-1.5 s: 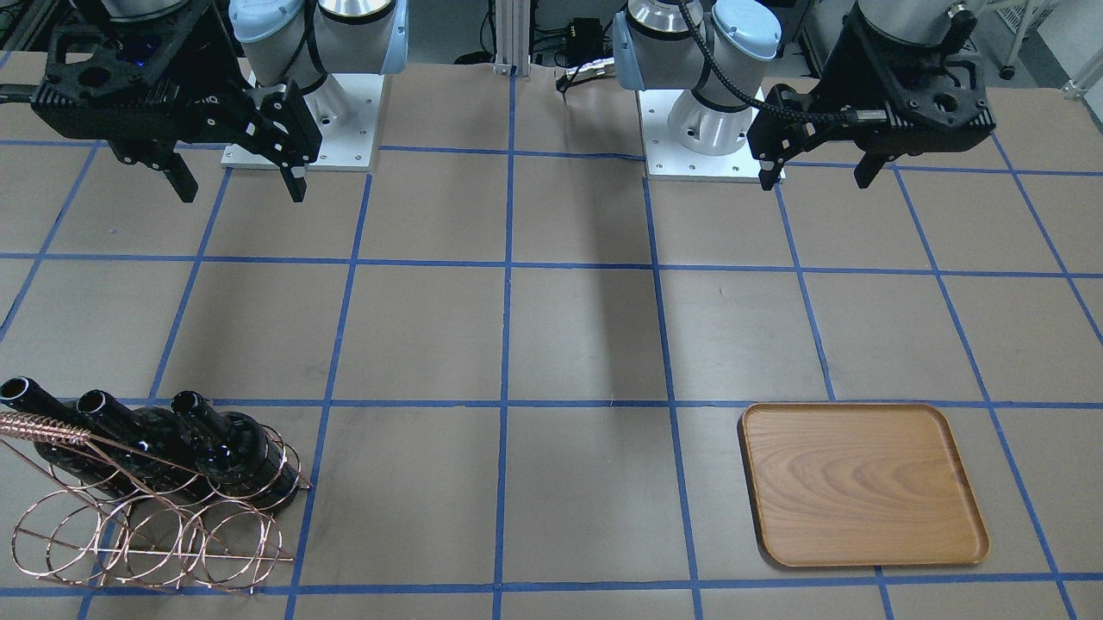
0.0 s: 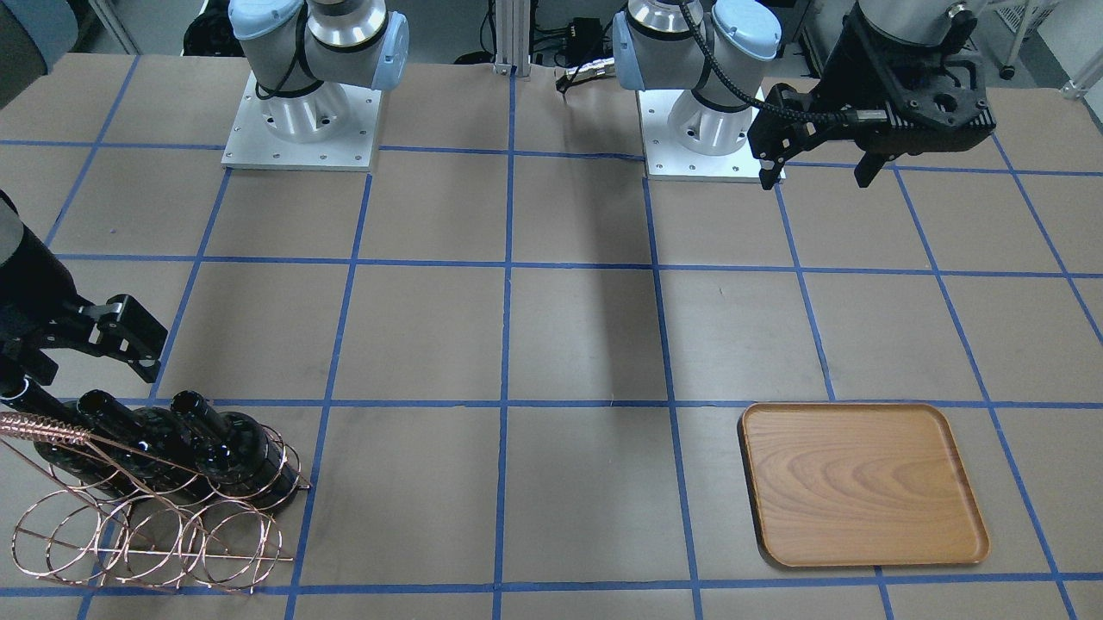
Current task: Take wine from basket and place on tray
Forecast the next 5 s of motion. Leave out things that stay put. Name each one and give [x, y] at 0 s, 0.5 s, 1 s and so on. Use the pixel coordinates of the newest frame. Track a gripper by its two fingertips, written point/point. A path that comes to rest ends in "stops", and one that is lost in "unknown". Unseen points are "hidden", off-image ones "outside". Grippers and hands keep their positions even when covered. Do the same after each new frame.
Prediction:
dark wine bottle: [150, 441] [150, 441] [150, 441] [150, 441] [140, 419] [130, 396] [177, 257] [369, 246] [468, 266] [510, 287] [553, 308]
robot's left gripper: [855, 181]/[768, 183] [855, 182]/[768, 184] [856, 181]/[769, 183] [853, 183]/[767, 185] [854, 184]/[767, 185] [854, 183]/[767, 185] [854, 182]/[768, 184] [861, 180]/[774, 183] [882, 178]/[796, 183] [896, 169]/[812, 175] [895, 167]/[811, 173]
robot's right gripper: [155, 375]/[60, 378] [161, 403]/[70, 405] [162, 412]/[97, 413] [148, 415]/[109, 416] [124, 413]/[92, 413] [83, 354]/[47, 354] [117, 177]/[80, 174] [367, 167]/[335, 163] [557, 241]/[529, 237] [585, 268]/[559, 265] [584, 266]/[558, 263]

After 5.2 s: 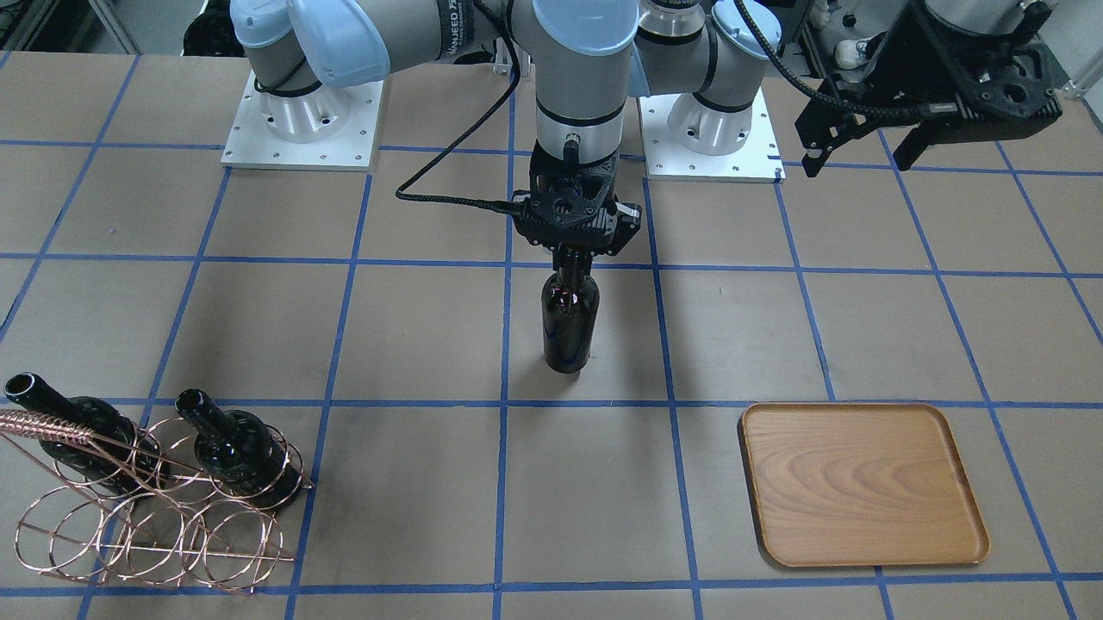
dark wine bottle: [570, 317] [570, 321] [570, 322] [570, 322] [570, 322] [570, 322] [570, 322] [570, 322] [570, 322] [589, 328] [621, 339]
robot's left gripper: [894, 165]/[811, 171] [893, 164]/[809, 170] [887, 172]/[804, 178] [842, 194]/[758, 199] [723, 229]/[639, 239] [636, 254]/[559, 261] [620, 269]/[550, 274] [604, 275]/[553, 277] [591, 286]/[557, 287] [588, 284]/[564, 285] [614, 285]/[589, 285]
robot's right gripper: [584, 267]/[558, 263] [583, 268]/[556, 264] [605, 264]/[532, 254] [477, 238]/[389, 233] [292, 152]/[189, 156] [260, 150]/[155, 154] [262, 167]/[160, 172] stops

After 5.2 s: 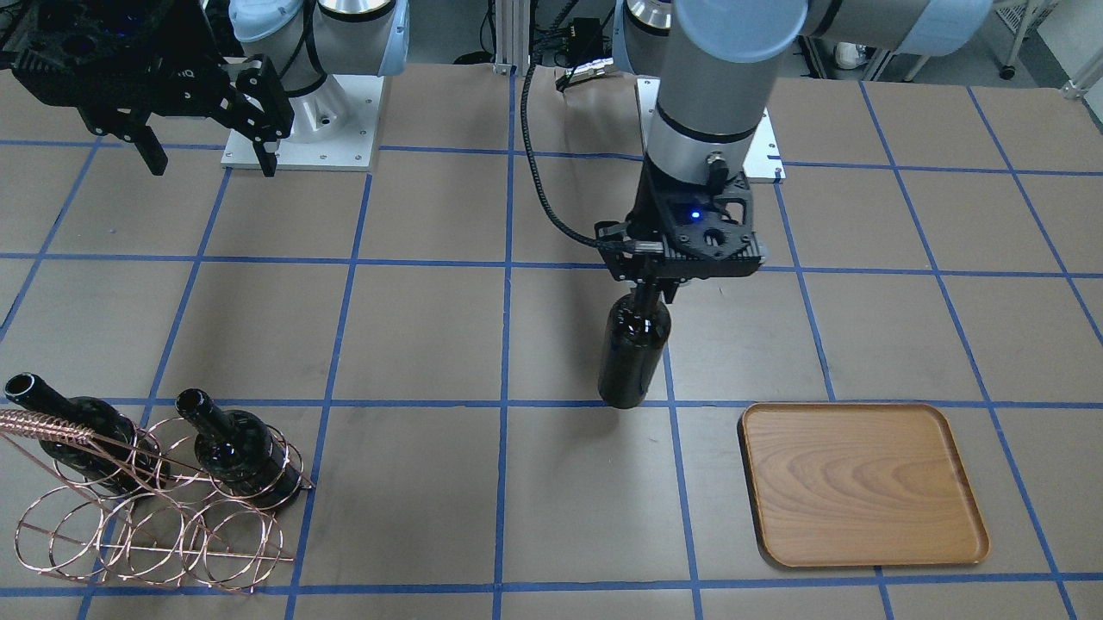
dark wine bottle: [634, 343] [738, 382] [841, 420] [900, 445] [908, 454] stops
robot's left gripper: [666, 296]/[639, 297] [859, 328]/[830, 328] [956, 371]/[929, 370] [972, 413]/[946, 412] [977, 422]/[951, 420] [980, 424]/[954, 422] [981, 418]/[939, 415] [1035, 360]/[951, 355] [1007, 226]/[915, 217] [885, 192]/[804, 189] [846, 217]/[758, 215]
robot's right gripper: [270, 175]/[169, 174] [280, 181]/[181, 182] [279, 186]/[179, 188] [282, 188]/[183, 190] stops

